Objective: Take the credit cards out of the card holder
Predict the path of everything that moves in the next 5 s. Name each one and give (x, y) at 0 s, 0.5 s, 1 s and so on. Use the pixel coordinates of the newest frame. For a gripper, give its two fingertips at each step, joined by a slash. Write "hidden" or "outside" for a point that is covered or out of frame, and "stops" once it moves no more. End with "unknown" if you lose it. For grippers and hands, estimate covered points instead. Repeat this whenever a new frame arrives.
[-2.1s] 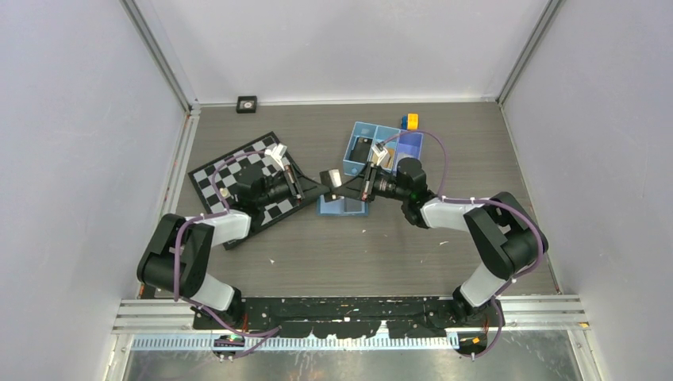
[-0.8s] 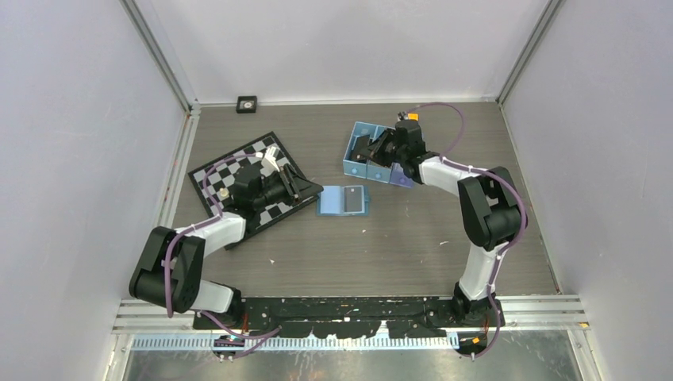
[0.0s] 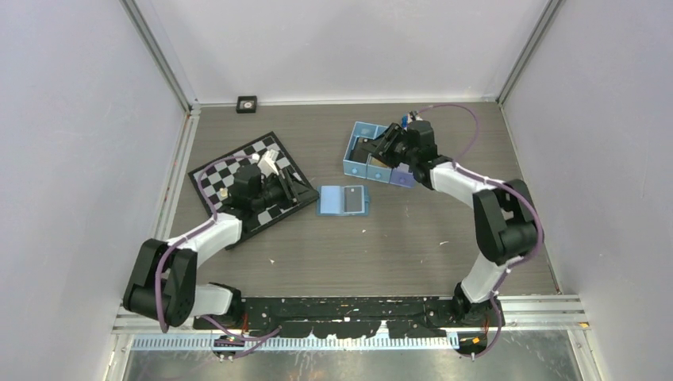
robot's left gripper: (312, 195)/(317, 192) (303, 208)/(318, 204) (310, 217)/(327, 214) (318, 211)/(332, 208) (322, 209)/(332, 207) (321, 210)/(332, 208) (319, 210)/(331, 208) (312, 209)/(327, 206) (323, 206)/(336, 203) (337, 204)/(338, 204) (333, 198)/(334, 197)
robot's right gripper: (364, 147)/(372, 154) (362, 188)/(381, 195) (366, 205)/(383, 211) (357, 200)/(369, 205) (358, 201)/(365, 204) (360, 203)/(372, 206) (361, 198)/(362, 198) (354, 198)/(354, 198) (351, 197)/(351, 197) (349, 199)/(349, 199) (359, 186)/(381, 191)

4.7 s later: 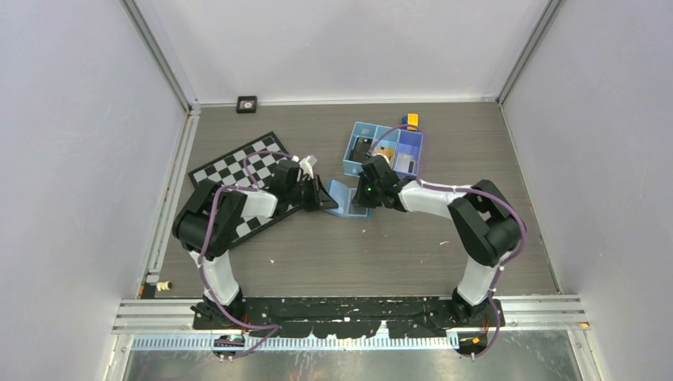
blue card holder: (348, 199) (347, 183) (346, 174) (345, 175) (344, 176) (344, 178) stops
black credit card: (357, 201) (359, 184) (359, 174) (357, 175) (356, 176) (356, 178) stops
robot's left gripper: (336, 205)/(337, 205) (334, 194)/(334, 194) (337, 178)/(337, 177) (333, 186)/(333, 186) stops
robot's right gripper: (354, 202)/(355, 202) (363, 184)/(383, 190) (366, 180)/(376, 185) (378, 177)/(383, 178) (370, 185)/(377, 187) (368, 182)/(373, 183) (366, 181)/(372, 182) (368, 182)/(369, 182) (362, 184)/(364, 185) (354, 190)/(359, 191) (362, 183)/(365, 183)

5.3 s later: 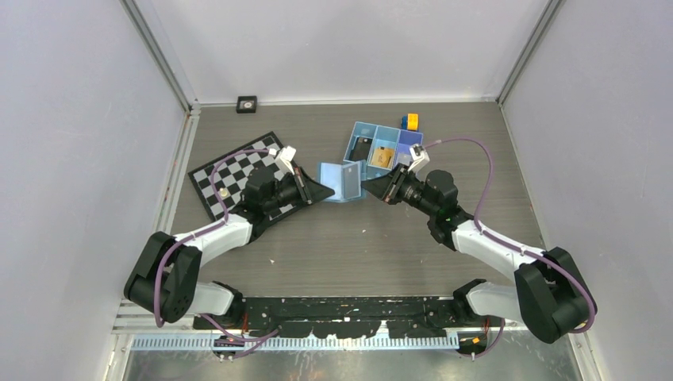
robot's right gripper: (362, 184)/(364, 184) (361, 186)/(363, 187) (359, 186)/(364, 187) (358, 185)/(363, 186) (361, 185)/(363, 186) (360, 186)/(362, 187) (360, 187)/(361, 188) (359, 187)/(360, 187) (358, 187)/(361, 188) (347, 194)/(357, 197) (350, 196)/(356, 197)

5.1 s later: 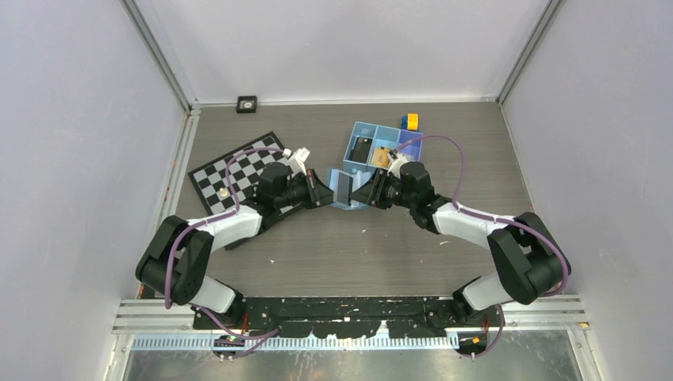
black credit card: (344, 188) (344, 189) (343, 189) (340, 187) (342, 187) (347, 184) (352, 181) (353, 179) (364, 176) (374, 176) (376, 160)
robot's left gripper: (340, 198)/(341, 198) (336, 196)/(345, 193) (339, 196)/(340, 196) (335, 193)/(335, 193) (337, 194)/(337, 194) (342, 191)/(343, 191) (346, 188)/(347, 188) (345, 185)/(345, 184) (340, 186)/(340, 185) (334, 194)/(335, 194) (331, 194)/(332, 193)
robot's right gripper: (351, 196)/(357, 198) (356, 197)/(358, 198) (354, 195)/(357, 196) (375, 183)/(388, 188) (359, 189)/(363, 189) (356, 188)/(360, 191) (356, 183)/(358, 185) (358, 179)/(358, 179) (371, 178)/(371, 178) (381, 181)/(381, 181) (381, 161)/(381, 161)

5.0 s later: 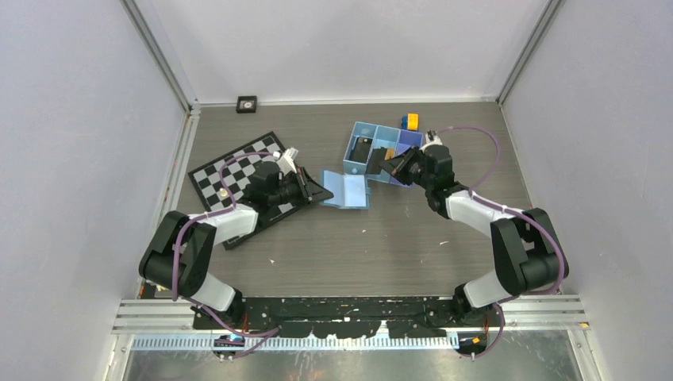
blue card holder: (345, 190) (334, 189) (326, 189) (327, 192) (328, 193) (326, 190) (324, 189) (327, 190) (333, 192) (334, 188) (331, 182)
black credit card: (376, 161) (368, 154) (362, 149) stops
robot's left gripper: (331, 195)/(332, 194) (320, 187)/(322, 187) (311, 188)/(313, 187) (311, 188)/(313, 188) (313, 189)/(313, 188) (311, 186)/(311, 186) (309, 187)/(309, 187) (311, 185)/(312, 185) (316, 187)/(317, 187) (323, 187)/(324, 187) (318, 180)/(319, 180)
robot's right gripper: (382, 164)/(382, 164) (373, 155)/(373, 155) (368, 151)/(368, 151) (365, 149)/(365, 149) (363, 149)/(365, 150) (363, 146)/(370, 152) (362, 158)/(373, 164) (343, 191)/(356, 197) (338, 196)/(348, 200) (335, 195)/(349, 201) (339, 194)/(355, 200)

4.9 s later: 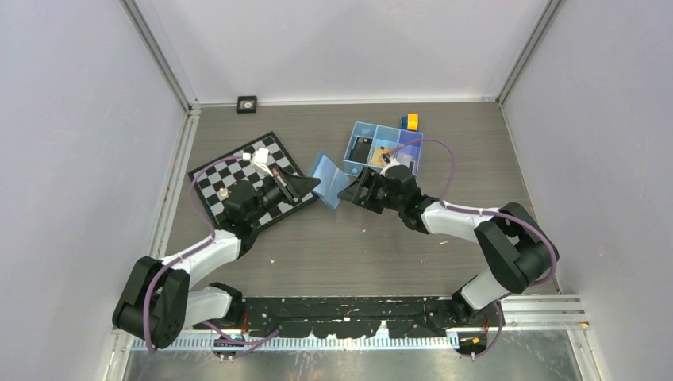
blue card holder: (330, 181) (334, 185) (336, 187) (339, 190) (341, 194) (342, 199) (343, 204) stops
robot's left gripper: (318, 180)/(319, 180) (320, 181)/(320, 181) (324, 186)/(324, 186) (328, 188)/(329, 187) (329, 191)/(329, 190) (335, 197)/(335, 197) (340, 202)/(342, 201) (334, 206)/(343, 202) (335, 203)/(337, 203) (336, 209)/(339, 208) (325, 200)/(332, 198)
robot's right gripper: (339, 195)/(355, 201) (339, 190)/(351, 196) (344, 190)/(345, 191) (347, 194)/(348, 194) (344, 197)/(350, 199) (343, 195)/(355, 200) (343, 199)/(355, 204) (346, 199)/(358, 203) (340, 196)/(353, 199) (341, 198)/(348, 200) (341, 201)/(347, 202)

